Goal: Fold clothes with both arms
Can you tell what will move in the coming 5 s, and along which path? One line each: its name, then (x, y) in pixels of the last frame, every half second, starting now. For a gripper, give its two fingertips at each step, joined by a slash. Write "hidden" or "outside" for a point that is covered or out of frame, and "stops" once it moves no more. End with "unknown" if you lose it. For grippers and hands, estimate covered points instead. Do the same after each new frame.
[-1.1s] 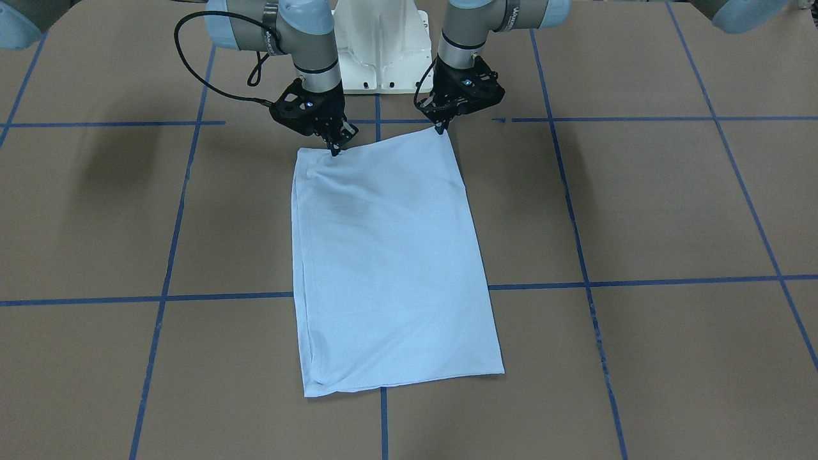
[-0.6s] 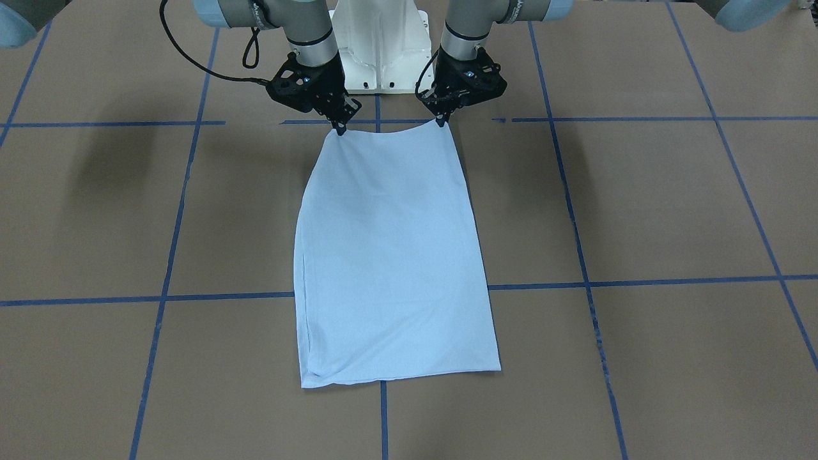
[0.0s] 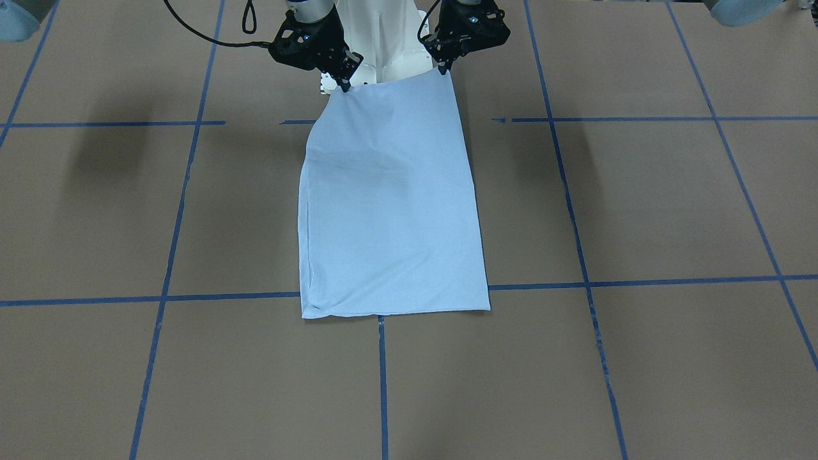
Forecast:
light blue cloth: (391, 204) (392, 214) (393, 225) (394, 238) (395, 250) stops
robot's left gripper: (443, 74)/(441, 74) (442, 81)/(441, 81) (455, 142)/(454, 142) (473, 250)/(472, 251) (524, 315)/(496, 326) (556, 306)/(513, 319) (572, 289)/(529, 298) (572, 288)/(529, 297) (570, 287)/(527, 296) (569, 287)/(526, 296) (587, 285)/(543, 291)
robot's right gripper: (347, 90)/(346, 90) (343, 110)/(342, 109) (345, 169)/(344, 168) (360, 265)/(358, 264) (346, 325)/(327, 317) (363, 313)/(317, 299) (374, 275)/(327, 265) (370, 265)/(324, 260) (348, 278)/(301, 275) (300, 304)/(249, 304) (259, 321)/(201, 325)

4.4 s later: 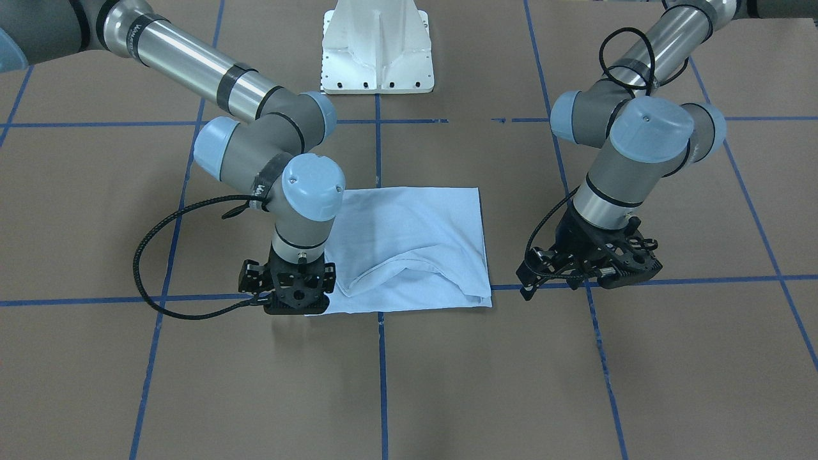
robot's left gripper: (569, 287)/(526, 296) (577, 285)/(533, 293) (709, 282)/(659, 282) outside outside outside outside outside stops
robot's right gripper: (310, 299)/(260, 299) (273, 318)/(217, 320) (119, 334)/(49, 350) outside outside outside outside outside outside stops

